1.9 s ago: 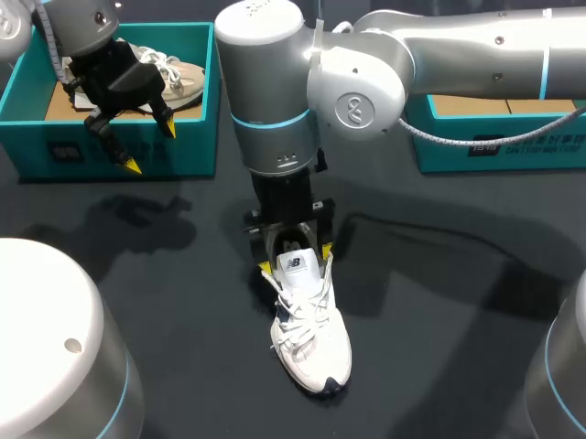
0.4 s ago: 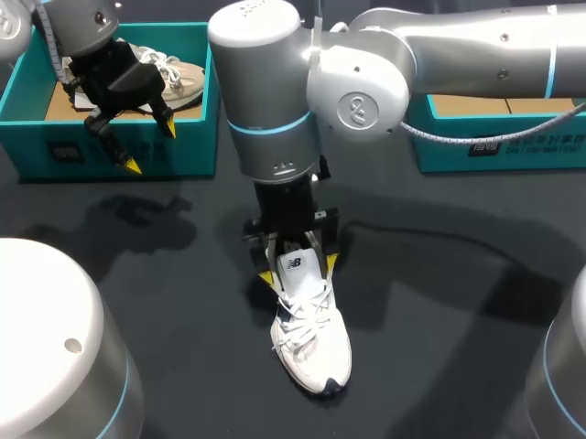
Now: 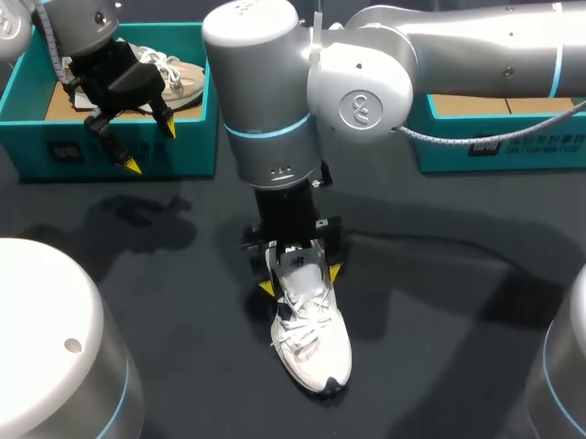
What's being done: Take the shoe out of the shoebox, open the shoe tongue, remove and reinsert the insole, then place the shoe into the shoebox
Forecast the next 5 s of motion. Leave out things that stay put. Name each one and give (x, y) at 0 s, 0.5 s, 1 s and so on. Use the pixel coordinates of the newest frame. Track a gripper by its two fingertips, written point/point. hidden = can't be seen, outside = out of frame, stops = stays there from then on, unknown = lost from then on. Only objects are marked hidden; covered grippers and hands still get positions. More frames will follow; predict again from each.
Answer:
robot's right gripper: (273, 294)/(325, 281) (279, 311)/(319, 303) (289, 291)/(310, 286) (293, 279)/(312, 274) (291, 267)/(309, 261) (290, 262)/(308, 257) (275, 236)/(307, 215) (267, 229)/(295, 187) (269, 221)/(288, 175) (277, 218)/(286, 171) (281, 226)/(284, 179)

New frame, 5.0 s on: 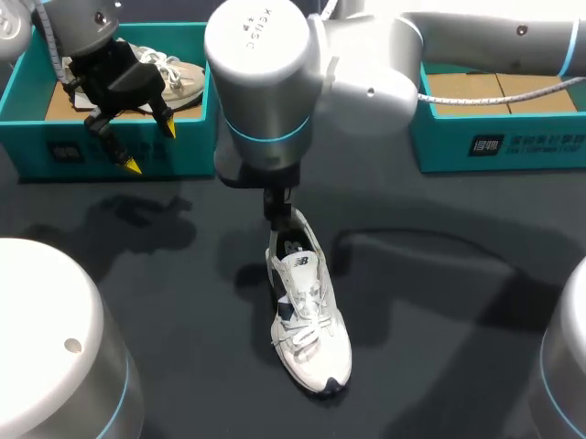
white sneaker: (309, 308) (309, 308) (309, 308) (309, 308) (309, 308) (308, 308) (308, 298) (327, 257) (344, 226) (361, 209) (429, 141)
robot's right gripper: (281, 226)/(284, 179) (289, 233)/(288, 187) (294, 240)/(291, 197) (292, 246)/(288, 204) (289, 239)/(287, 214) (288, 239)/(288, 225) (289, 233)/(289, 227) (313, 189)/(313, 183) (335, 147)/(335, 140) (342, 144)/(343, 137) (401, 74)/(400, 68)

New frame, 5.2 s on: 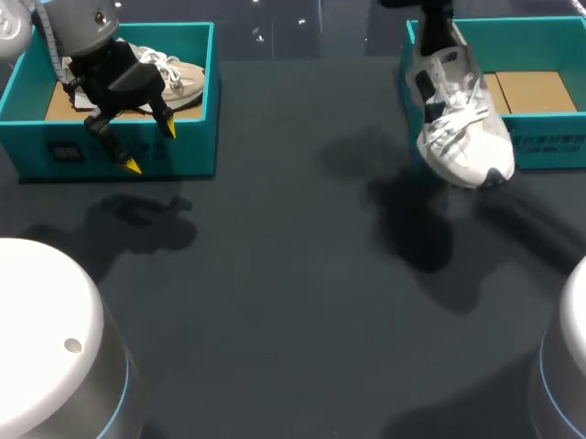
white sneaker: (461, 109) (515, 67) (544, 69) (553, 57) (561, 44) (547, 40) (531, 42) (522, 43) (519, 51) (519, 64) (519, 77)
robot's right gripper: (429, 46)/(428, 40) (489, 11)/(488, 5) (516, 11)/(515, 5) outside outside outside outside outside outside outside outside

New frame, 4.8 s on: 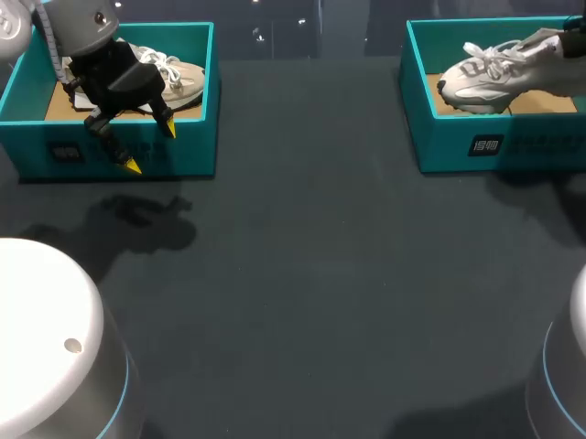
white sneaker: (519, 71) (518, 85) (517, 98) (513, 105) (510, 110) stops
robot's right gripper: outside outside outside outside (582, 108)/outside (578, 117)/(584, 116) (576, 123)/(582, 122) (570, 122)/outside (560, 115)/outside (557, 86)/outside (561, 61)/outside

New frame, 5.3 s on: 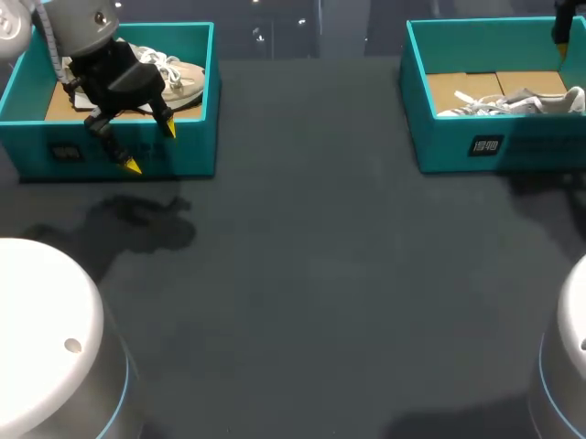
robot's left gripper: (168, 140)/(138, 172) (159, 136)/(124, 166) (124, 82)/(82, 105) (110, 60)/(66, 78) (99, 61)/(53, 75) (79, 41)/(33, 47) (80, 39)/(35, 42) (82, 46)/(39, 47) (85, 59)/(43, 57) (89, 71)/(50, 69) (90, 77)/(57, 75)

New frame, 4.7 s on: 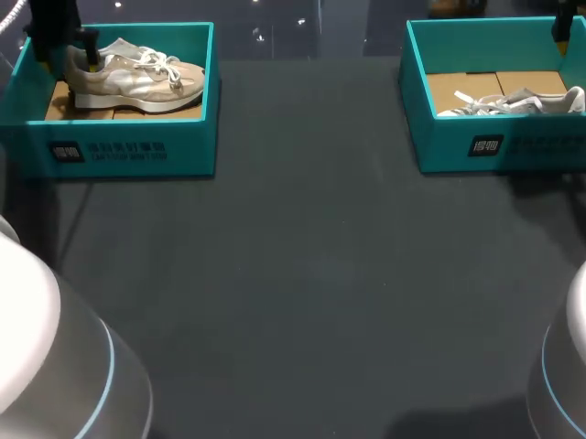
beige sneaker: (132, 79) (132, 79) (134, 75) (128, 71) (120, 60) (110, 39) (99, 13) (88, 1) (93, 4) (112, 19) (120, 42)
robot's left gripper: (90, 75)/(52, 72) (89, 79)/(60, 77) (75, 80)/(65, 79) (69, 80)/(62, 80) (60, 71)/(53, 70) (51, 53)/(43, 53) (32, 15)/(24, 14) outside outside (25, 35)/(14, 34) (21, 49)/(10, 47)

